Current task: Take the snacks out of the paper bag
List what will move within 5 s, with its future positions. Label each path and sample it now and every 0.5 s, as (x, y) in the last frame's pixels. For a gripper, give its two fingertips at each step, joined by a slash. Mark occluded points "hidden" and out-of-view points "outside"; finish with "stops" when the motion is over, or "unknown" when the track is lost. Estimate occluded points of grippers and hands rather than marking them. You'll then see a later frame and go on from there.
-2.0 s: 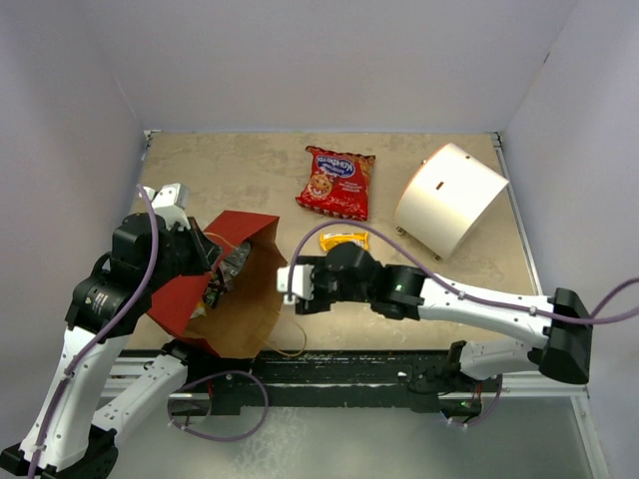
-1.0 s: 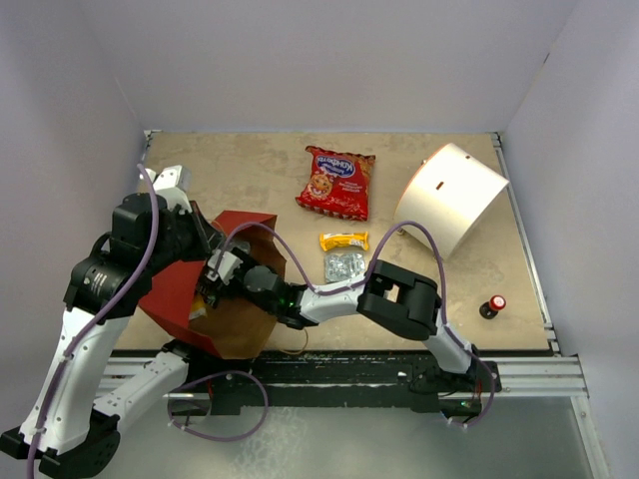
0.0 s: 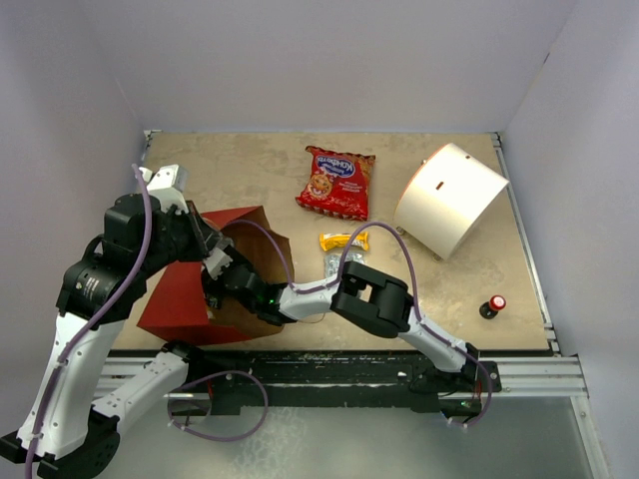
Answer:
red paper bag: (215, 279) (218, 280) (216, 279) (213, 275) (215, 270) (222, 258) (215, 262) (234, 277) (237, 282) (237, 287) (240, 291)
brown and silver snack packet: (220, 242) (220, 242) hidden (252, 261) (306, 235) (340, 226) hidden hidden (340, 234) stops
purple M&M's packet: (211, 295) (210, 295) (208, 296) (207, 295) (208, 293) (213, 282) (206, 283) (226, 268) (234, 269) (236, 271) (238, 275)
purple M&M's packet: hidden hidden (197, 275) (197, 274) (198, 265) (205, 249) (199, 251) (245, 244) (247, 251) (241, 258) (238, 261)
silver foil packet: (222, 246) (224, 246) hidden (228, 253) (229, 250) (235, 241) (232, 250) (271, 259) (280, 264) (282, 268) (282, 271)
yellow snack packet: (209, 312) (207, 311) (203, 312) (200, 312) (203, 307) (215, 294) hidden (205, 275) (209, 276) (210, 278) (211, 282)
robot's left gripper: (222, 234)/(222, 234) (219, 237)/(219, 237) (216, 234)/(216, 234) (211, 230)/(211, 230) (186, 211)/(186, 211) (207, 180)/(207, 180) (192, 167)/(192, 167) (215, 182)/(215, 182) (233, 226)/(233, 226) (235, 238)/(235, 238) (236, 246)/(236, 246)
robot's right gripper: (210, 275)/(226, 256) (218, 263)/(219, 263) (228, 251)/(228, 251) (257, 264)/(257, 264) (326, 220)/(326, 220) (352, 218)/(352, 218) (339, 212)/(339, 212) (334, 221)/(334, 221) (337, 224)/(337, 223) (342, 213)/(346, 198) (291, 287)/(295, 265)

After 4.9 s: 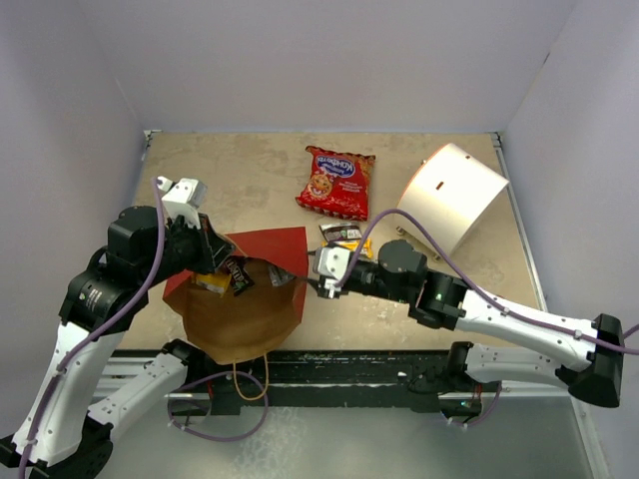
red paper bag: (239, 290) (247, 294) (249, 294) (250, 294) (249, 291) (243, 290) (244, 291) (240, 289) (237, 287) (257, 276) (263, 276)
purple M&M's packet: (238, 274) (239, 279) (233, 275) (229, 272) hidden hidden (227, 268) (279, 232) (330, 198) (338, 222) hidden
purple M&M's packet: (238, 261) (242, 261) (243, 261) (243, 262) hidden (243, 250) (246, 253) (240, 260) (235, 267) (231, 271) (238, 276)
silver foil packet: (282, 271) (285, 269) (285, 269) (284, 269) (276, 261) (272, 259) (276, 259) (272, 263) (268, 266) (255, 254) (259, 256)
yellow snack packet: (211, 281) (214, 286) hidden hidden (213, 292) (212, 295) (215, 297) (211, 301) (207, 305) (238, 304) (243, 309)
robot's left gripper: (235, 245)/(235, 245) (247, 243)/(247, 243) (251, 242)/(251, 242) (252, 245)/(252, 245) (251, 247)/(251, 247) (240, 247)/(240, 247) (233, 242)/(233, 242) (232, 231)/(232, 231) (216, 208)/(216, 208) (218, 192)/(218, 192) (250, 224)/(250, 224)
robot's right gripper: (299, 274)/(303, 253) (228, 340)/(230, 318) (229, 302)/(238, 281) (239, 301)/(249, 283) (236, 289)/(249, 270) (238, 276)/(240, 273) (241, 274)/(242, 271) (267, 291)/(267, 288) (330, 216)/(332, 212) (357, 196)/(358, 193) (348, 230)/(348, 227)

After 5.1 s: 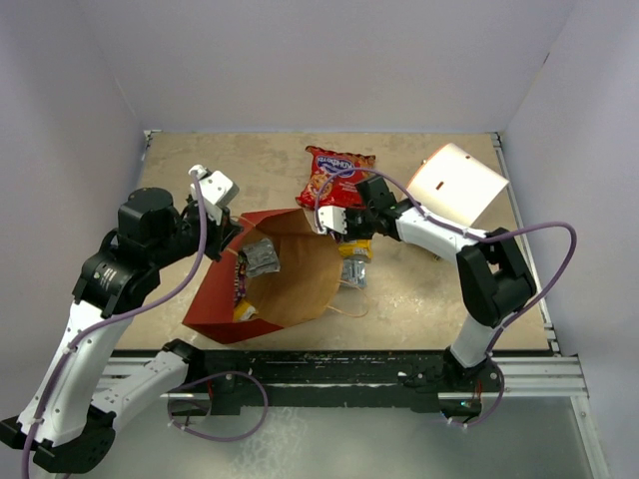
red paper bag: (265, 276) (255, 274) (227, 269) (210, 251) (238, 265) (238, 267) (238, 270) (236, 271) (237, 264) (234, 267) (227, 276)
purple M&M's packet: (240, 277) (238, 279) (223, 278) hidden hidden hidden hidden hidden hidden hidden (223, 257)
silver foil packet: (261, 257) (265, 263) (247, 258) (232, 225) (259, 250) (259, 252) (260, 253) hidden hidden hidden hidden
yellow snack packet: (244, 310) (240, 314) (223, 301) (182, 250) hidden hidden hidden hidden (209, 275) (206, 278) (200, 286)
robot's left gripper: (243, 226)/(243, 226) (225, 211)/(225, 211) (193, 176)/(193, 176) (222, 193)/(222, 193) (235, 238)/(236, 238) (237, 234)/(237, 234) (235, 235)/(235, 235) (235, 233)/(235, 233) (236, 230)/(236, 230) (231, 227)/(231, 227) (221, 227)/(221, 227)
robot's right gripper: (346, 234)/(346, 228) (341, 229)/(345, 210) (276, 262)/(281, 243) (263, 273)/(270, 257) (309, 281)/(318, 258) (264, 316)/(263, 286) (241, 288)/(240, 263) (254, 269)/(251, 248) (259, 244)/(258, 239) (252, 250)/(252, 250) (241, 275)/(241, 275)

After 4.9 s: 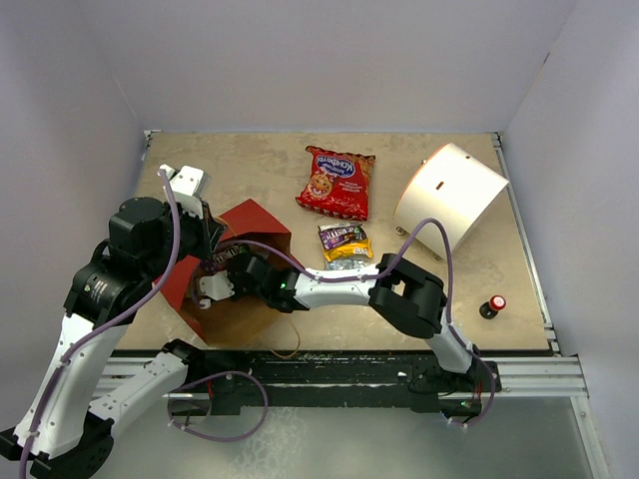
silver foil packet: hidden (203, 292) (248, 308) hidden hidden hidden hidden hidden (332, 295) hidden hidden
robot's left gripper: (226, 226)/(226, 226) (220, 228)/(220, 228) (218, 228)/(218, 228) (218, 232)/(218, 232) (218, 233)/(218, 233) (214, 235)/(214, 235) (215, 236)/(215, 236) (217, 234)/(217, 234) (223, 232)/(223, 232) stops
robot's right gripper: (242, 266)/(242, 266) (238, 277)/(238, 277) (253, 308)/(253, 308) (335, 256)/(335, 256) (353, 255)/(353, 255) (344, 258)/(344, 258) (343, 263)/(343, 263) (334, 262)/(355, 250) (334, 271)/(359, 255) (312, 300)/(340, 281) (325, 304)/(356, 288)

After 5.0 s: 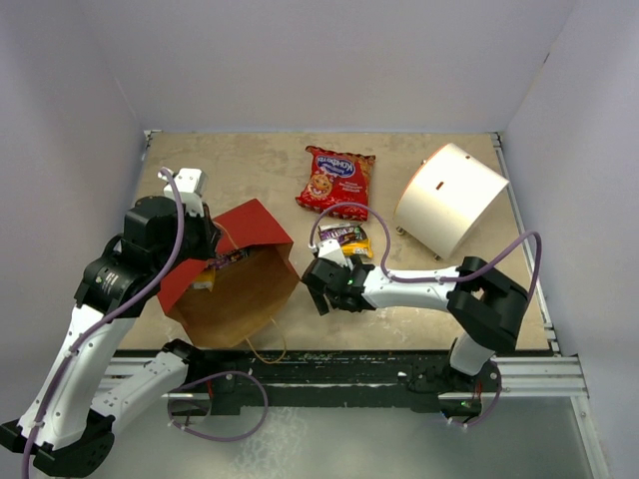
purple M&M's packet: (227, 259) (227, 259) (227, 259) (227, 257) (227, 256) (228, 258) hidden hidden (243, 262) stops
yellow snack packet: (202, 279) (202, 279) (202, 279) hidden hidden hidden hidden hidden hidden (243, 295) (318, 243)
robot's left gripper: (222, 232)/(222, 232) (224, 232)/(224, 232) (227, 232)/(227, 232) (225, 225)/(225, 225) (223, 230)/(223, 230) (230, 235)/(230, 235) (231, 242)/(231, 242) (216, 246)/(216, 246) (219, 234)/(219, 234) (225, 232)/(225, 232) (227, 231)/(227, 231)
robot's right gripper: (327, 300)/(358, 286) (329, 284)/(359, 266) (281, 325)/(286, 286) (221, 309)/(221, 280) (214, 309)/(214, 283) (207, 297)/(208, 271) (204, 281)/(204, 266) (208, 275)/(208, 270) (228, 283)/(228, 279) (268, 294)/(269, 290) (343, 243)/(345, 239)

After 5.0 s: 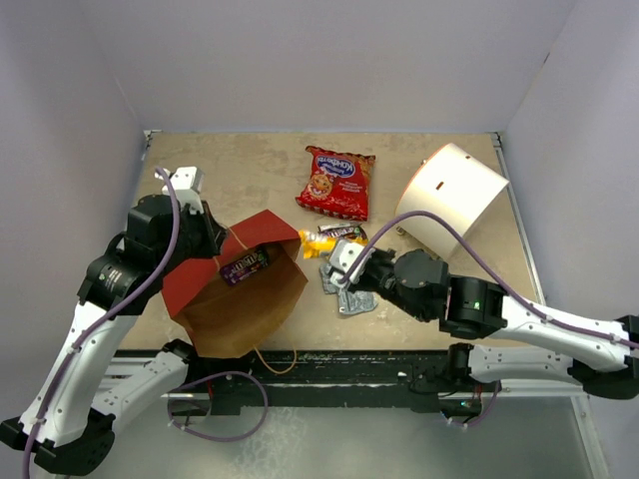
red paper bag: (234, 284) (232, 282) (231, 281) (230, 281) (232, 282) (233, 284) (233, 284) (235, 283) (235, 282) (238, 278) (243, 263)
yellow snack packet: (318, 243) hidden (332, 221) (337, 218) stops
robot's left gripper: (227, 231)/(227, 231) (218, 224)/(218, 224) (213, 221)/(213, 221) (217, 218)/(217, 218) (222, 221)/(222, 221) (230, 226)/(230, 226) (239, 226)/(239, 226) (233, 225)/(233, 225) (242, 226)/(242, 226) (252, 231)/(252, 231) (249, 238)/(249, 238)
robot's right gripper: (340, 247)/(342, 244) (358, 203)/(359, 200) (343, 213)/(343, 210) (346, 210)/(347, 203) (352, 213)/(357, 197) (317, 297)/(321, 281) (241, 322)/(241, 298) (241, 320)/(237, 300) (251, 289)/(246, 271) (240, 275)/(235, 258) (238, 253)/(236, 240)

